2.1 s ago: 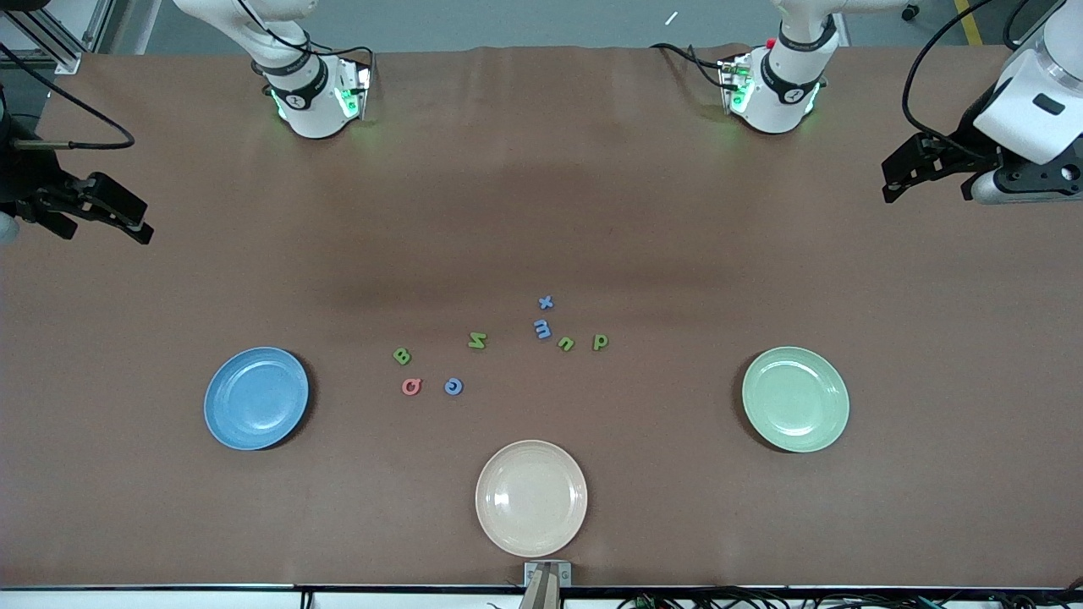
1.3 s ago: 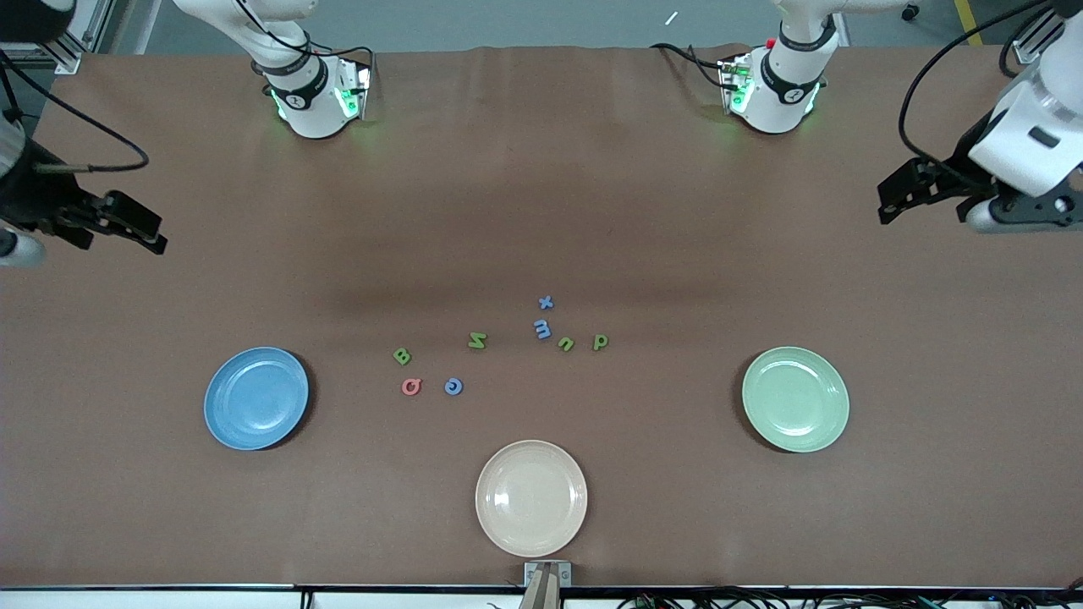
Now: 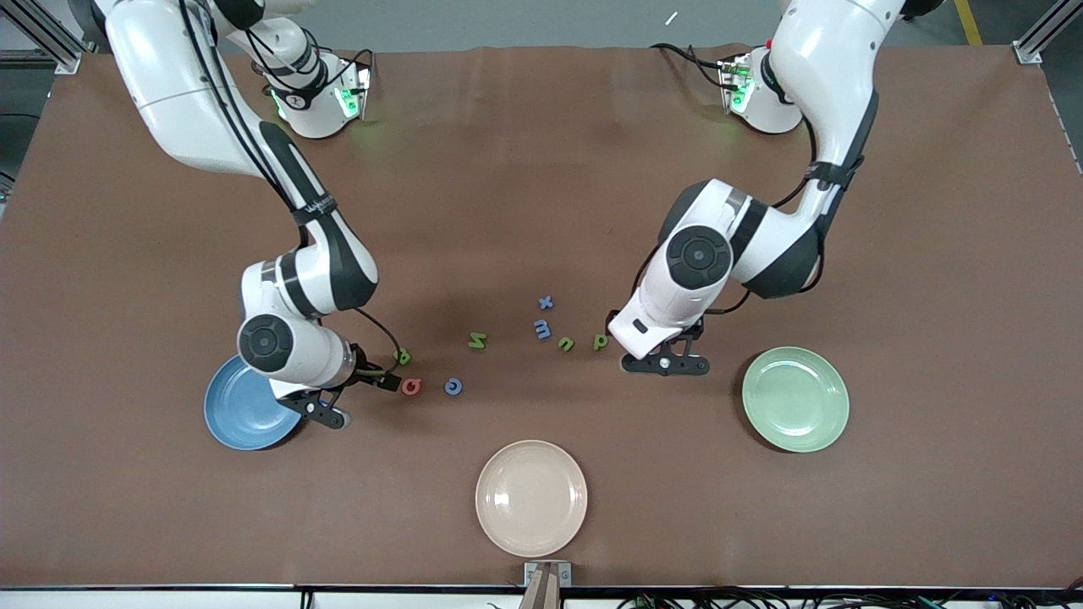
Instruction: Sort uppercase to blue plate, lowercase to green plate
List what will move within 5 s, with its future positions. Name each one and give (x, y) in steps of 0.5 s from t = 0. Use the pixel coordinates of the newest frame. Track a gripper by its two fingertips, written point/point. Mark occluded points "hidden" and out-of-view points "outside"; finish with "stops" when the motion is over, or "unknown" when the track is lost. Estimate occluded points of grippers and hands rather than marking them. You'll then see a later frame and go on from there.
green letter B: (403, 355) hidden hidden hidden hidden hidden hidden hidden (232, 396) stops
robot's left gripper: (621, 336)/(669, 339) (601, 335)/(638, 337) (586, 342)/(619, 344) (591, 343)/(618, 345) (590, 341)/(614, 343) (597, 344)/(609, 345) (643, 379)/(656, 378) (734, 415)/(748, 413) (777, 404)/(790, 402) (781, 401)/(794, 399) (769, 406)/(809, 398)
robot's right gripper: (351, 363)/(392, 380) (384, 344)/(420, 361) (390, 348)/(416, 360) (395, 353)/(409, 360) (349, 373)/(365, 381) (243, 390)/(260, 394) (205, 389)/(246, 394) (293, 383)/(335, 396) (381, 382)/(420, 397) (395, 382)/(428, 395) (407, 386)/(422, 392)

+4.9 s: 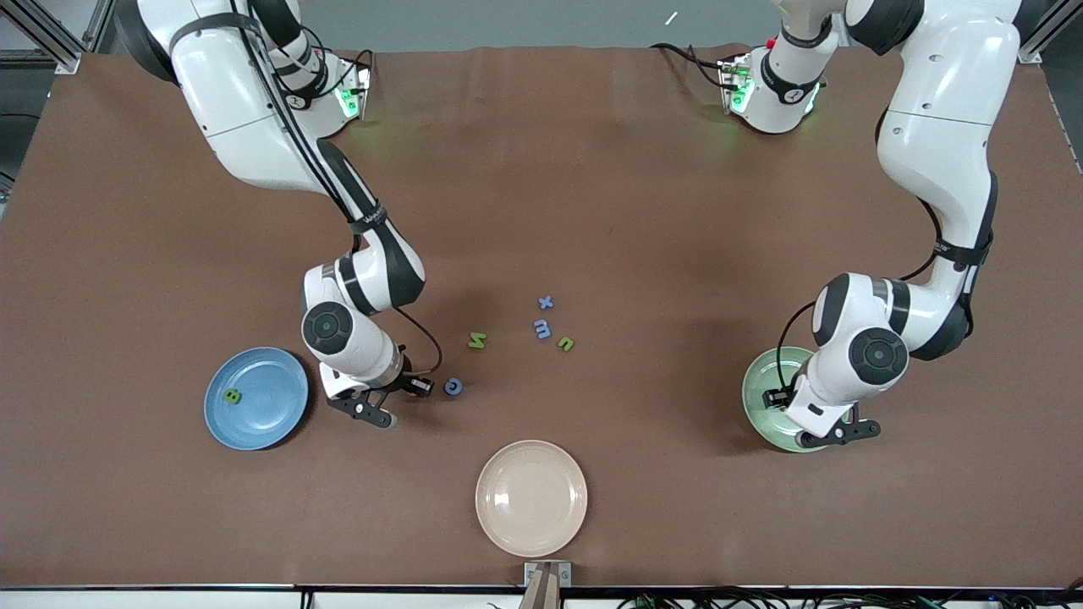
robot's left gripper: (774, 404)/(807, 398) (712, 398)/(756, 384) (633, 372)/(669, 351) (580, 352)/(605, 330) (555, 351)/(574, 331) (555, 351)/(572, 334) (560, 353)/(574, 337) (569, 360)/(577, 351) (623, 402)/(631, 392) (709, 414)/(718, 405) (764, 403)/(774, 395)
robot's right gripper: (407, 386)/(423, 392) (365, 384)/(381, 389) (265, 393)/(283, 396) (264, 389)/(307, 398) (397, 359)/(438, 376) (460, 333)/(498, 349) (470, 334)/(491, 342) (455, 347)/(470, 353) (319, 388)/(336, 392) (250, 386)/(267, 388) (242, 390)/(285, 393)

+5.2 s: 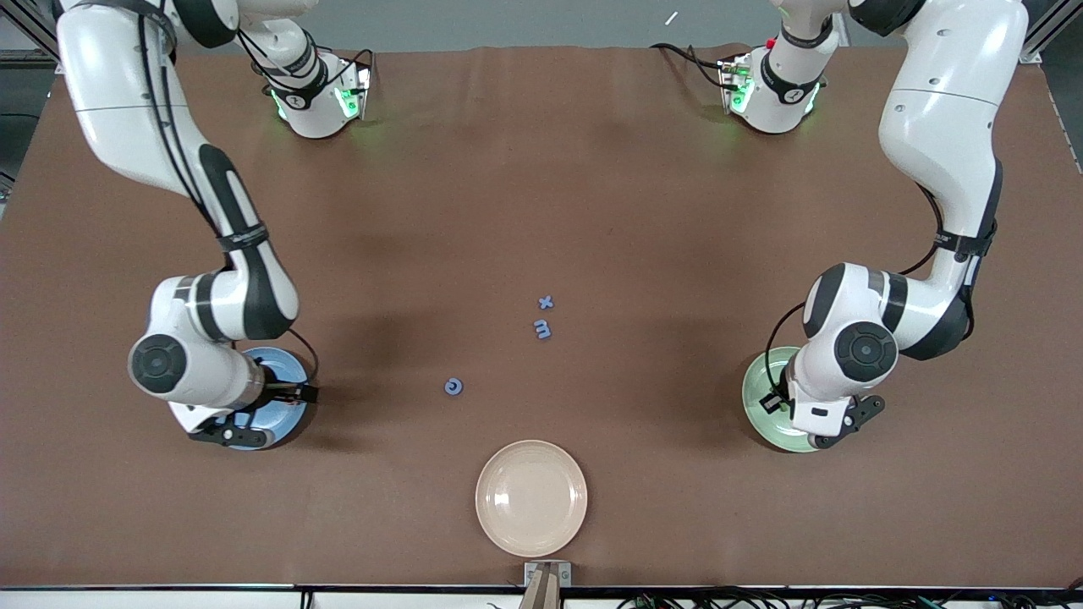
blue letter G: (454, 386) (454, 386) (454, 386) hidden hidden hidden hidden hidden hidden (259, 426) (260, 427)
robot's left gripper: (776, 397)/(786, 390) (778, 390)/(793, 381) (754, 397)/(792, 373) (690, 384)/(729, 361) (612, 359)/(642, 342) (559, 343)/(588, 331) (539, 343)/(563, 333) (532, 340)/(550, 333) (530, 337)/(548, 331) (538, 333)/(550, 329) (590, 374)/(602, 368)
robot's right gripper: (267, 393)/(312, 398) (379, 373)/(421, 390) (432, 365)/(469, 388) (443, 373)/(474, 392) (452, 383)/(465, 391) (406, 389)/(421, 396) (287, 399)/(304, 402) (224, 423)/(241, 423) (242, 425)/(258, 426) (233, 425)/(262, 427) (144, 404)/(198, 406)

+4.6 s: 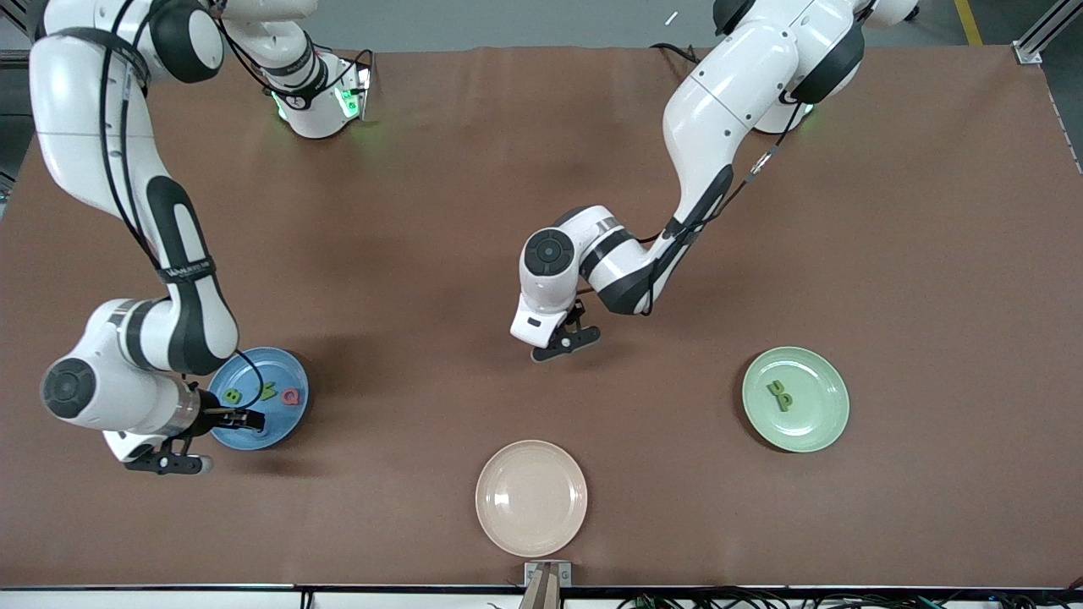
robot's left gripper: (542, 334)/(554, 330) (605, 384)/(616, 377) (692, 420)/(704, 412) (784, 412)/(796, 406) (807, 396)/(819, 390) (794, 401)/(831, 385) (710, 382)/(751, 364) (613, 345)/(654, 332) (553, 314)/(585, 307) (543, 302)/(570, 295) (535, 297)/(559, 292)
robot's right gripper: (225, 423)/(259, 425) (129, 396)/(185, 398) (58, 322)/(128, 323) (34, 272)/(106, 275) (47, 250)/(117, 253) (51, 244)/(121, 247) (42, 243)/(113, 246) (32, 242)/(105, 244) stops

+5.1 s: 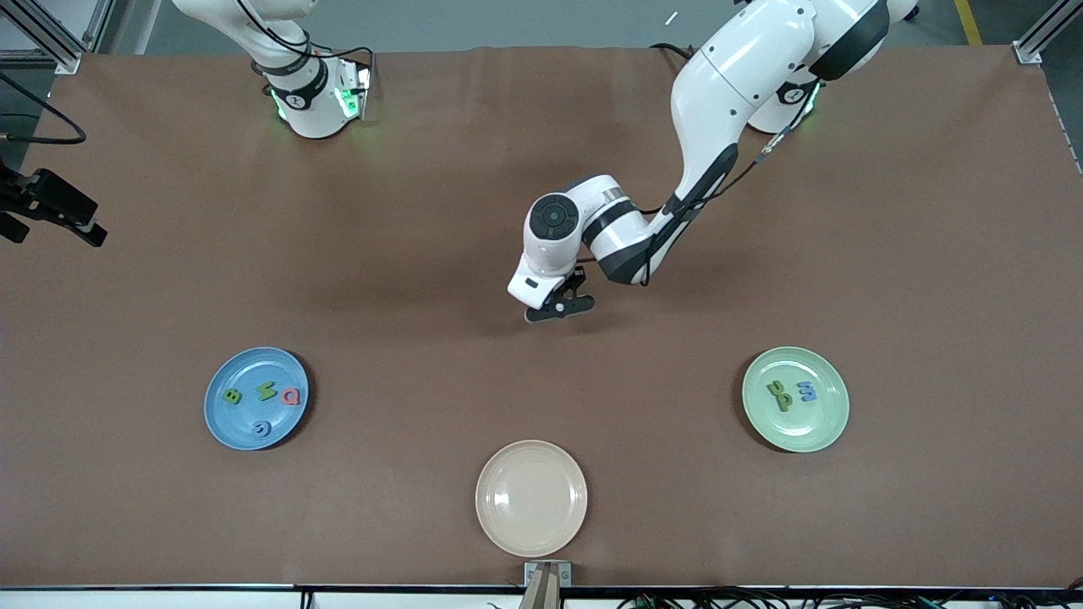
robot's left gripper: (534, 298)/(558, 293) (537, 303)/(557, 298) (546, 311)/(558, 308) (585, 354)/(597, 349) (643, 386)/(655, 380) (707, 413)/(720, 407) (782, 426)/(796, 422) (803, 421)/(816, 418) (804, 418)/(817, 415) (799, 428)/(839, 420) (822, 434)/(874, 424)

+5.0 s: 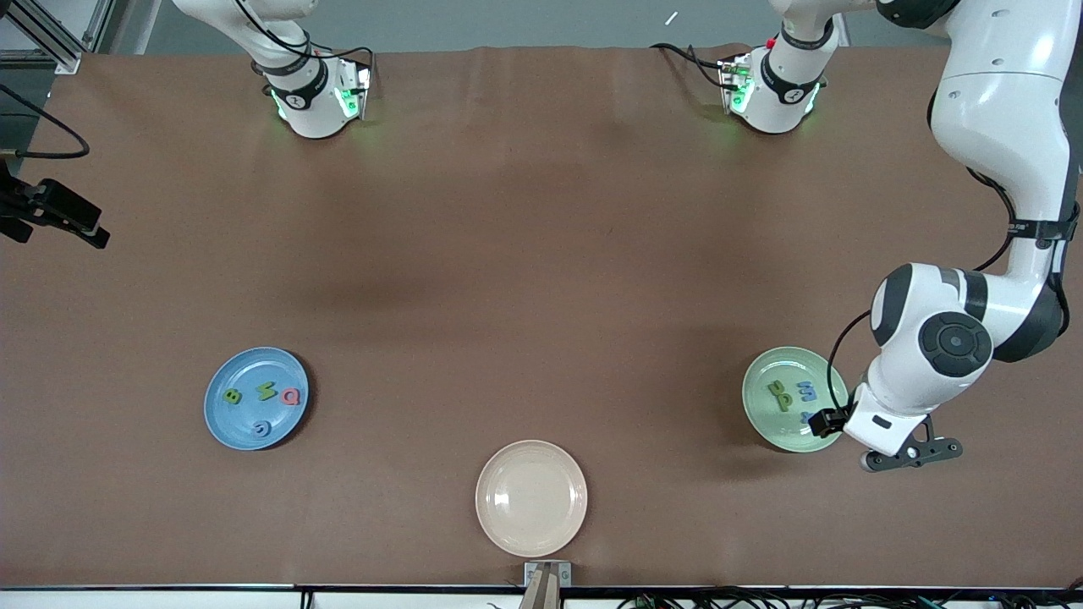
robot's left gripper: (823, 433)/(876, 423) (827, 431)/(880, 422) (827, 430)/(880, 422) (829, 430)/(882, 422) (829, 429)/(882, 420) (831, 428)/(885, 420) (831, 428)/(885, 419) (834, 429)/(888, 420) (836, 428)/(891, 419) (838, 427)/(893, 418) (847, 419)/(904, 409)

